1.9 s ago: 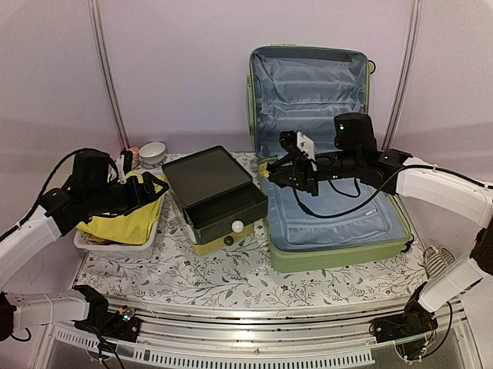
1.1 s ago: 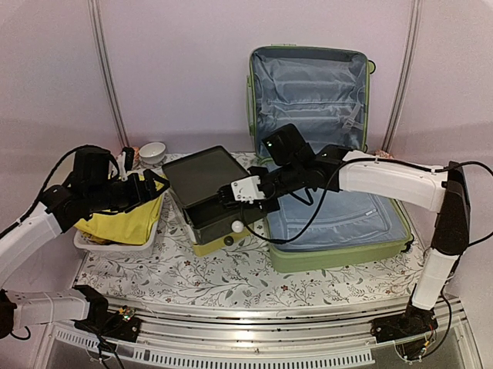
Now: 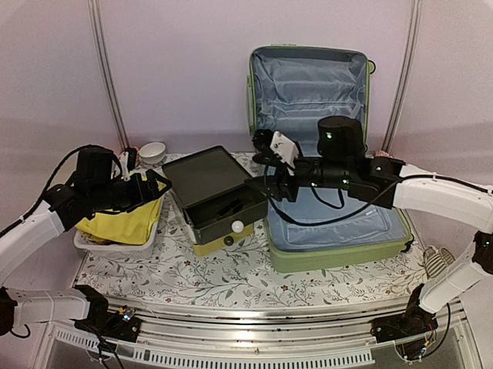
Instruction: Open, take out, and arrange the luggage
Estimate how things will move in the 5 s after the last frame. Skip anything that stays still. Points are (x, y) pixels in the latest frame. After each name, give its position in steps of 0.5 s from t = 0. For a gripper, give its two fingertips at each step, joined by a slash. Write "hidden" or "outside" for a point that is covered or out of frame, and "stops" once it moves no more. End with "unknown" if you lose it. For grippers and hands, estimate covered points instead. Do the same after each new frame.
dark drawer with white knob: (222, 209) (222, 209) (222, 209) (220, 206) (218, 203) (211, 195) (205, 187) stops
robot's left gripper: (151, 195)/(171, 184) (156, 193)/(176, 182) (159, 194)/(179, 183) (162, 195)/(182, 184) (166, 194)/(186, 185) (169, 196)/(189, 186) (169, 196)/(189, 186) (162, 189)/(182, 181) (175, 187)/(195, 186) (161, 166)/(182, 164) (169, 160)/(190, 157)
robot's right gripper: (245, 182)/(253, 161) (256, 216)/(266, 202) (252, 228)/(261, 215) (251, 229)/(256, 222) (243, 218)/(248, 213) (231, 205)/(237, 201) (226, 198)/(233, 194) (230, 197)/(242, 189) (236, 201)/(256, 184) (242, 208)/(257, 196) (239, 219)/(239, 219)

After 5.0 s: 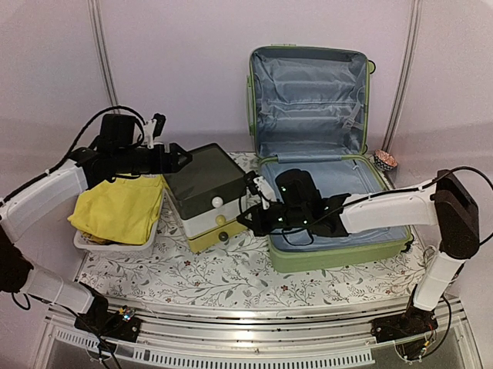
robot's left gripper: (170, 160)/(191, 158) (176, 164)/(196, 163) (179, 165)/(200, 164) (182, 169)/(202, 168) (178, 163)/(198, 162) (174, 161)/(195, 161) (173, 163)/(194, 162) (172, 164)/(193, 164) (170, 165)/(192, 165) (170, 166)/(191, 165) (153, 165)/(176, 164)
robot's right gripper: (238, 219)/(239, 218) (232, 205)/(233, 205) (233, 200)/(234, 200) (228, 198)/(228, 198) (238, 205)/(239, 204) (236, 243)/(237, 242) (237, 245)/(237, 245) (240, 250)/(240, 249) (230, 240)/(230, 239) (224, 237)/(224, 236) (226, 241)/(226, 240)

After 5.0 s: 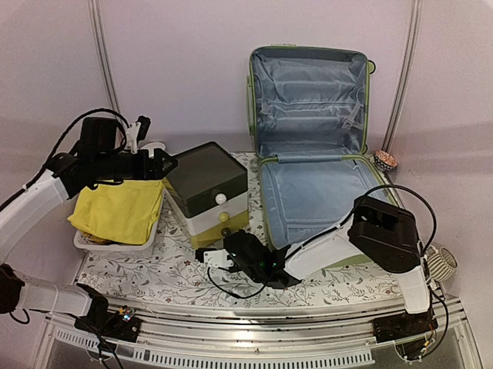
robot's left gripper: (155, 165)/(177, 163) (138, 188)/(158, 183) (145, 205)/(145, 205) (160, 198)/(160, 198) (165, 192)/(165, 192) (160, 185)/(161, 185) (110, 192)/(136, 182) (99, 206)/(126, 201) (102, 202)/(129, 199) (109, 191)/(135, 191) (114, 187)/(140, 189)
robot's right gripper: (226, 240)/(226, 239) (226, 226)/(226, 224) (262, 189)/(263, 188) (291, 175)/(292, 174) (310, 177)/(311, 176) (322, 181)/(325, 180) (370, 169)/(398, 176) (367, 189)/(395, 186) (375, 189)/(400, 189) (376, 187)/(401, 187) (372, 188)/(397, 186)

